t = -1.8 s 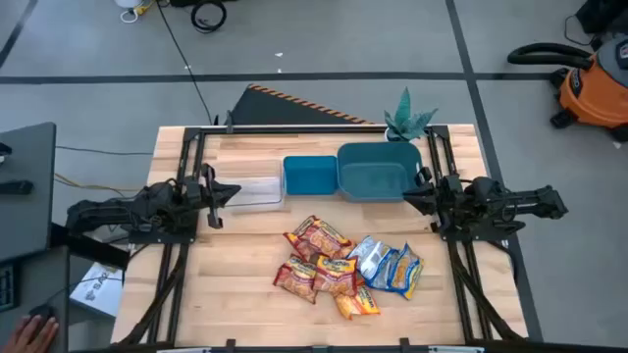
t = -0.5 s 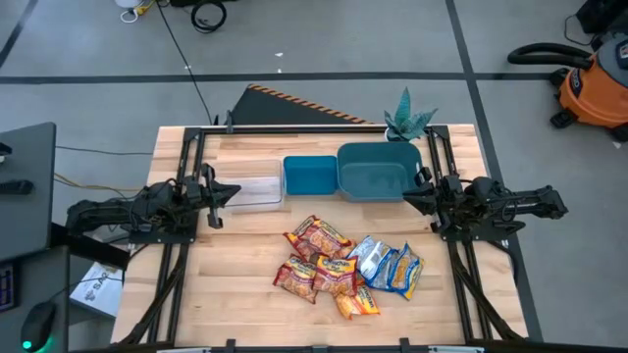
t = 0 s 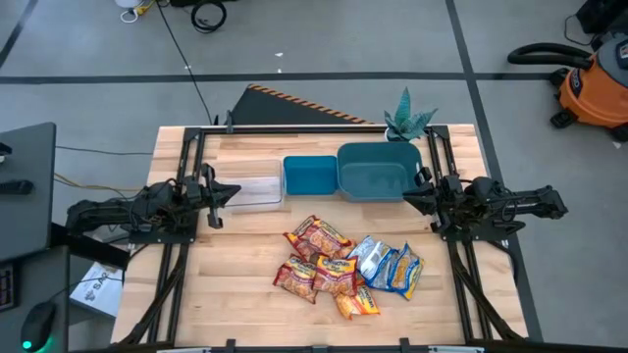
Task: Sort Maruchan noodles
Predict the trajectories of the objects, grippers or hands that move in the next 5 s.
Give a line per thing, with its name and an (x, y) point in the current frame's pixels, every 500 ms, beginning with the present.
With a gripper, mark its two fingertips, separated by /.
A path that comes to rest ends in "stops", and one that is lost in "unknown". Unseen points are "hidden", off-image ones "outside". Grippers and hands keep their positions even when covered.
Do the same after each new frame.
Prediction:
blue Maruchan noodle packet: (405, 271) (405, 271) (405, 271) (405, 271) (405, 271) (405, 271) (405, 271) (405, 271) (405, 270) (404, 270) (397, 239)
robot's right gripper: (404, 197)/(402, 194) (404, 197)/(403, 194) (404, 197)/(403, 194) (404, 197)/(403, 194) (414, 181)/(413, 177) (387, 195)/(387, 192) (388, 214)/(388, 211) (397, 245)/(397, 235) (404, 259)/(402, 249) (412, 251)/(412, 250) (409, 225)/(409, 224)

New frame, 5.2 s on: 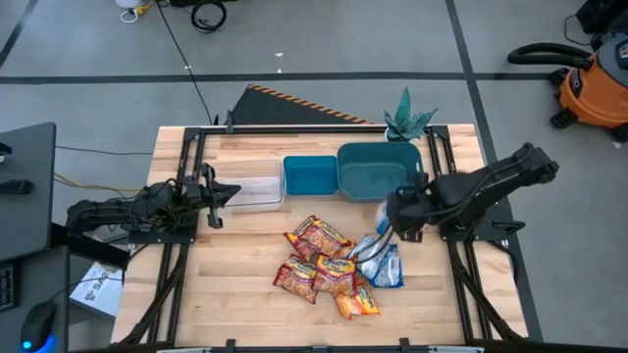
blue Maruchan noodle packet: (394, 220) (394, 167) (394, 169) (394, 171) (393, 173) (386, 178) (378, 183) (374, 185) stops
robot's right gripper: (400, 206)/(400, 206) (398, 162)/(398, 162) (410, 153)/(410, 152) (406, 157)/(406, 157) (400, 162)/(400, 161) (373, 183)/(371, 176) (369, 197)/(369, 188) (367, 242)/(366, 232) (365, 260)/(364, 251) (366, 254)/(366, 253) (374, 246)/(374, 240)

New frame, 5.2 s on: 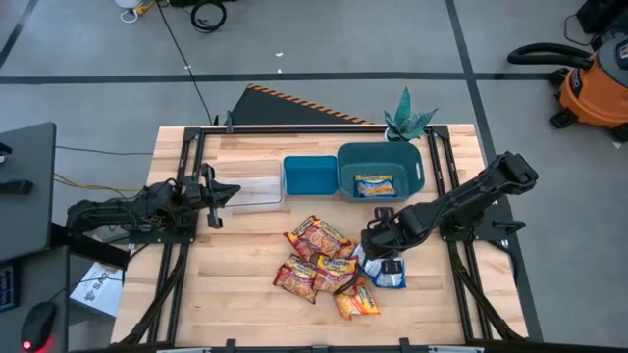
blue Maruchan noodle packet: (371, 256) (371, 252) (372, 248) (374, 223) (377, 185) (367, 171) (362, 177) stops
robot's right gripper: (378, 250)/(377, 241) (377, 253)/(376, 246) (377, 247)/(377, 247) (380, 217)/(380, 217) (390, 175)/(391, 175) (366, 164)/(367, 163) (367, 179)/(370, 174) (365, 229)/(366, 223) (372, 253)/(374, 243) (374, 254)/(377, 242) (365, 275)/(364, 264)

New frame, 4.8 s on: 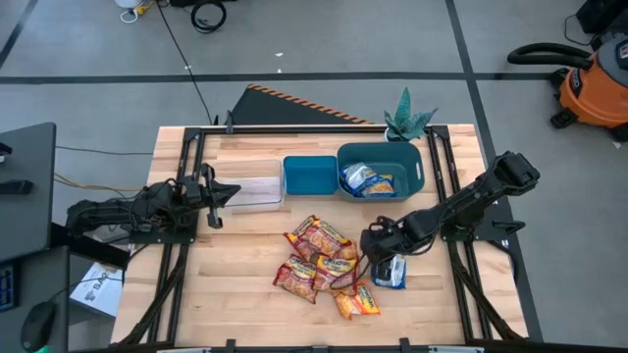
blue Maruchan noodle packet: (389, 268) hidden (391, 266) (391, 264) hidden hidden hidden (390, 166) (396, 172) hidden hidden
robot's right gripper: (369, 260)/(370, 250) (368, 285)/(367, 274) (373, 288)/(371, 277) (375, 278)/(375, 277) (377, 251)/(377, 251) (386, 205)/(386, 205) (382, 167)/(382, 167) (368, 147)/(368, 147) (400, 179)/(401, 178) (393, 186)/(394, 183) (346, 222)/(345, 219)

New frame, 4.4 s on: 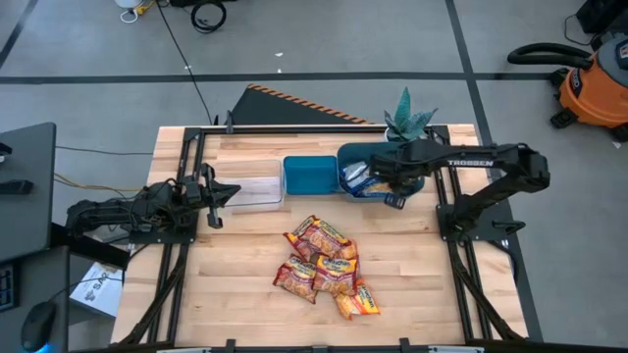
red Maruchan noodle packet: (325, 240) (325, 240) (325, 240) (325, 240) (325, 240) (325, 240) (325, 240) hidden hidden (323, 161) (323, 167)
robot's right gripper: (396, 185)/(398, 182) (353, 215)/(353, 212) (332, 230)/(332, 227) (309, 239)/(308, 236) (295, 241)/(293, 229) (300, 244)/(296, 234) (299, 241)/(297, 236) (297, 223)/(297, 223) (288, 184)/(288, 183) (308, 149)/(308, 149) (316, 161)/(316, 161)

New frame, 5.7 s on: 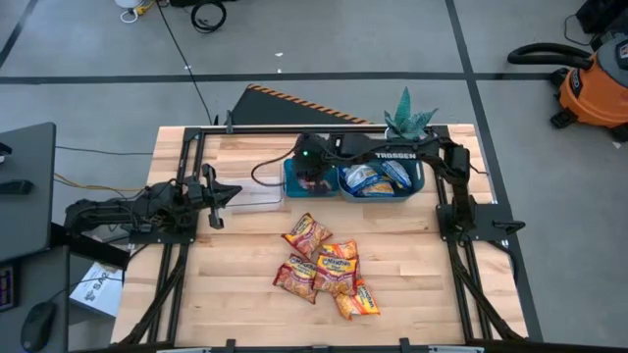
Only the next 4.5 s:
red Maruchan noodle packet: (307, 235) (307, 235) (307, 235) (306, 234) (304, 229) (303, 225) (304, 215) (310, 197) (320, 182) (326, 173)
robot's right gripper: (301, 176)/(300, 168) (299, 227)/(297, 219) (304, 260)/(300, 250) (306, 271)/(298, 257) (306, 252)/(301, 241) (300, 243)/(300, 241) (300, 221)/(300, 221) (304, 186)/(304, 186) (313, 156)/(313, 156) (318, 170)/(318, 169)

